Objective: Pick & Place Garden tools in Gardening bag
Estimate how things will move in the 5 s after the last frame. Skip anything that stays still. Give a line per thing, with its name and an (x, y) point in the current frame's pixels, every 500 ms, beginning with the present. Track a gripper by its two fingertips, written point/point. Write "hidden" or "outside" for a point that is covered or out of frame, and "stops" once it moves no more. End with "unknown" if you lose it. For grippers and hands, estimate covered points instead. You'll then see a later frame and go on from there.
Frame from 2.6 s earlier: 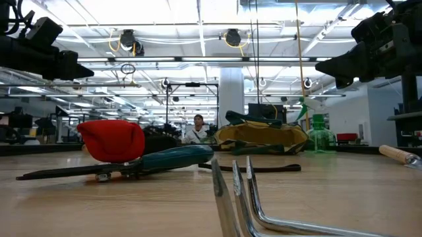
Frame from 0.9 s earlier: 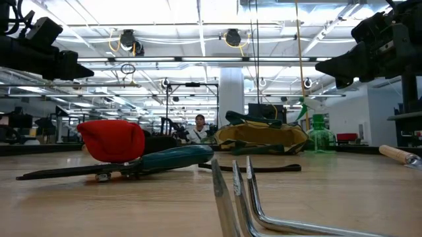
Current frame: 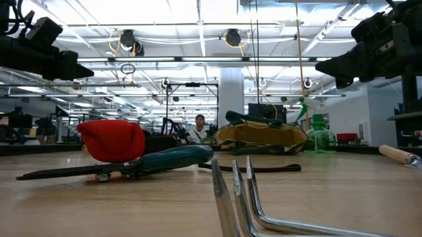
robot's left gripper: (93, 72)/(94, 73) (93, 72)/(94, 73) (93, 72)/(94, 72) (97, 70)/(98, 70) (95, 72)/(96, 72) (99, 70)/(100, 69) (104, 62)/(105, 61) (105, 60)/(104, 55) stops
robot's right gripper: (318, 69)/(318, 70) (318, 70)/(318, 70) (318, 69)/(318, 70) (319, 69)/(318, 70) (318, 70)/(318, 70) (318, 69)/(318, 70) (318, 68)/(318, 68) (318, 67)/(318, 67) (317, 61)/(317, 61) (314, 60)/(312, 61) (308, 60)/(303, 64)

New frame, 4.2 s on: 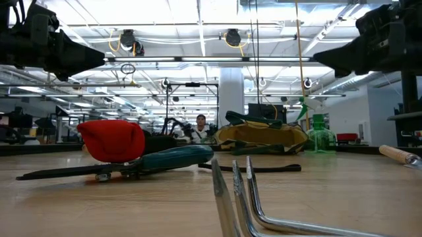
beige and green gardening bag: (261, 135) (261, 135) (261, 135) (261, 135) (261, 135) (261, 135) (261, 135) (261, 135) (261, 134) (257, 131) (251, 127)
robot's left gripper: (105, 61)/(104, 55) (105, 61)/(104, 56) (105, 60)/(104, 54) (104, 50)/(103, 43) (104, 45)/(103, 38) (107, 42)/(107, 36) (123, 39)/(125, 34) (126, 44)/(130, 39) (126, 45)/(130, 40) (128, 43)/(131, 38) (131, 38)/(132, 32)
robot's right gripper: (316, 60)/(316, 60) (313, 62)/(310, 64) (303, 66)/(298, 72) (279, 85)/(277, 88) (280, 109)/(283, 106) (288, 121)/(290, 116) (291, 125)/(294, 120) (294, 127)/(295, 121) (293, 130)/(294, 126) (288, 119)/(288, 119) (274, 100)/(274, 100)

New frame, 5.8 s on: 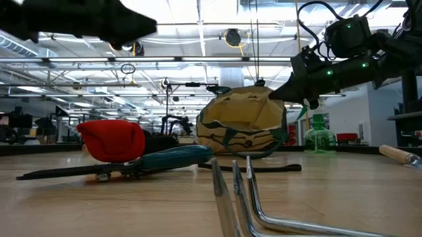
beige and green gardening bag: (242, 120) (242, 120) (242, 120) (242, 121) (241, 121) (241, 121) (239, 122) (240, 121) (240, 110) (240, 109) (241, 116)
robot's left gripper: (158, 29)/(158, 23) (192, 64)/(196, 61) (202, 92)/(207, 90) (200, 100)/(207, 100) (208, 92)/(214, 91) (209, 104)/(216, 104) (208, 109)/(216, 111) (209, 109)/(209, 109) (206, 73)/(207, 73) (203, 78)/(203, 78) (198, 84)/(201, 81)
robot's right gripper: (270, 96)/(270, 96) (270, 96)/(270, 96) (270, 96)/(270, 96) (270, 96)/(270, 96) (270, 96)/(270, 96) (270, 96)/(270, 96) (270, 99)/(270, 99) (268, 98)/(268, 98) (269, 75)/(269, 76) (273, 85)/(273, 85) (272, 87)/(272, 87)

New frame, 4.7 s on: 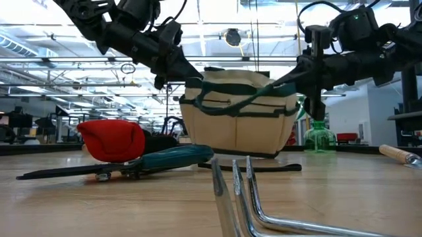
beige and green gardening bag: (239, 113) (243, 118) stops
wooden-handled metal trowel: hidden hidden hidden hidden hidden hidden hidden hidden (165, 106) (174, 89) (194, 60)
robot's left gripper: (202, 79)/(203, 78) (197, 85)/(200, 82) (187, 99)/(191, 96) (179, 107)/(183, 105) (164, 121)/(168, 121) (155, 147)/(158, 147) (151, 155)/(154, 155) (153, 152)/(155, 153) (161, 122)/(163, 122) (175, 87)/(176, 89) (191, 58)/(192, 61)
robot's right gripper: (273, 85)/(273, 85) (272, 89)/(272, 90) (271, 90)/(274, 99) (275, 79)/(276, 88) (275, 76)/(277, 86) (275, 77)/(277, 86) (275, 77)/(277, 86) (275, 77)/(277, 86) (275, 77)/(277, 86) (275, 75)/(276, 85) (274, 58)/(274, 69)

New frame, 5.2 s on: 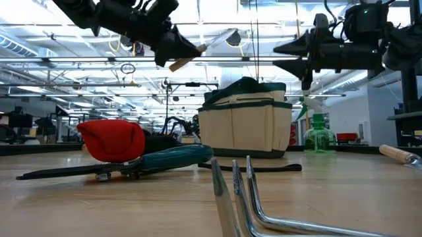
wooden-handled metal trowel: (203, 49) (221, 47) (233, 50) (244, 53) (247, 54) (248, 55) (248, 55) (250, 59) (249, 75) hidden hidden
robot's left gripper: (200, 50)/(201, 52) (216, 50)/(218, 53) (237, 57)/(238, 61) (238, 54)/(240, 59) (238, 55)/(239, 60) (232, 57)/(237, 65) (214, 61)/(218, 66) (190, 73)/(194, 78) (183, 79)/(187, 84) stops
robot's right gripper: (273, 49)/(273, 60) (272, 33)/(271, 44) (273, 29)/(271, 40) (271, 39)/(271, 45) (271, 42)/(271, 42) (271, 43)/(271, 43) (273, 40)/(273, 40) (279, 44)/(279, 44) (272, 55)/(272, 55) (252, 78)/(252, 78) (254, 91)/(254, 91)

